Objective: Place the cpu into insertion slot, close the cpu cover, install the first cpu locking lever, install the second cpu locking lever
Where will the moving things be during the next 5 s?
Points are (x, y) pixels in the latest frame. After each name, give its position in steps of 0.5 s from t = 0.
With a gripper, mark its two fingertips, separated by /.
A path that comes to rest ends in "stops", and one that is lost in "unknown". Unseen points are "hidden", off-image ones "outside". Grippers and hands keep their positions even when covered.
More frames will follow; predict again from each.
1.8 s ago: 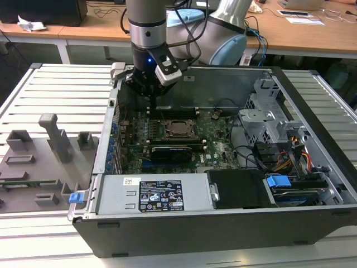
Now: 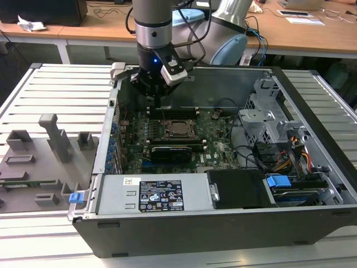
first metal CPU locking lever: (163, 115) (166, 115) (170, 115) (173, 115) (176, 115) stops
gripper: (158, 107)/(157, 107) (160, 107)/(160, 107) (164, 107)/(163, 107) (167, 107)/(167, 107) stops

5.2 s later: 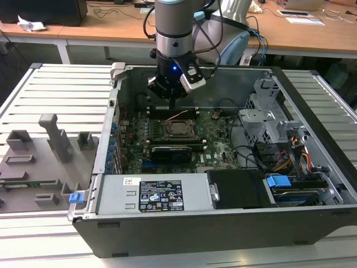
gripper: (172, 108)/(172, 108) (176, 110)/(176, 110) (177, 111)/(177, 111) (179, 112)/(179, 112) (180, 112)/(180, 112) (181, 113)/(181, 113) (182, 113)/(181, 113) (182, 114)/(182, 114) (183, 115)/(183, 115) stops

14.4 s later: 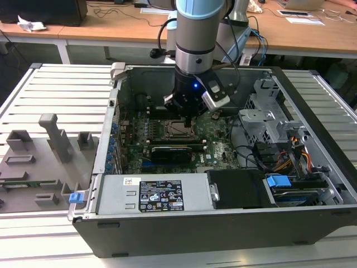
gripper: (188, 126)/(187, 126) (188, 127)/(187, 127) (188, 127)/(188, 127) (188, 129)/(188, 129) (188, 129)/(188, 129) (188, 129)/(188, 129) (188, 131)/(188, 131) (185, 132)/(185, 132) (177, 133)/(176, 133) (175, 135)/(175, 135) (171, 136)/(171, 136)

